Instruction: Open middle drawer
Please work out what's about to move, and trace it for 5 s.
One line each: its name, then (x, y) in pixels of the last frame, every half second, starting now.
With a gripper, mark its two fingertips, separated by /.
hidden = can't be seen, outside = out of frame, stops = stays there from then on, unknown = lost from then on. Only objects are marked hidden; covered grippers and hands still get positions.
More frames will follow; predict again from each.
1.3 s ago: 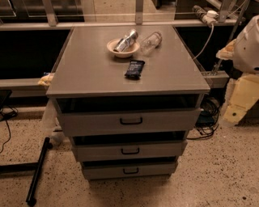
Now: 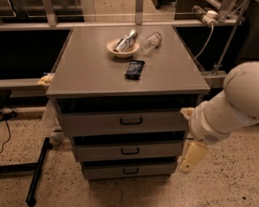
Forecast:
robot gripper: (181, 110)/(182, 171) (172, 127)/(171, 182) (171, 128)/(171, 184) (166, 129)/(165, 181) (162, 133)/(160, 179) (159, 136)/(157, 179) (159, 136)/(158, 178) (160, 137)/(159, 178) (160, 136)/(159, 176) (159, 135)/(159, 173) (157, 133)/(157, 168)

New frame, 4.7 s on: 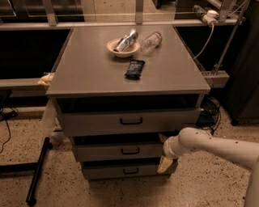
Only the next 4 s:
gray drawer with black handle: (129, 149) (129, 149) (129, 149) (129, 149) (129, 149) (130, 150) (130, 152) (130, 154) (130, 157)
robot gripper: (159, 134)/(159, 172) (157, 133)/(157, 168) (157, 134)/(157, 170) (157, 136)/(158, 172) (158, 137)/(159, 173) (161, 140)/(162, 178) (163, 143)/(165, 182) (165, 146)/(167, 186) (166, 152)/(171, 190)

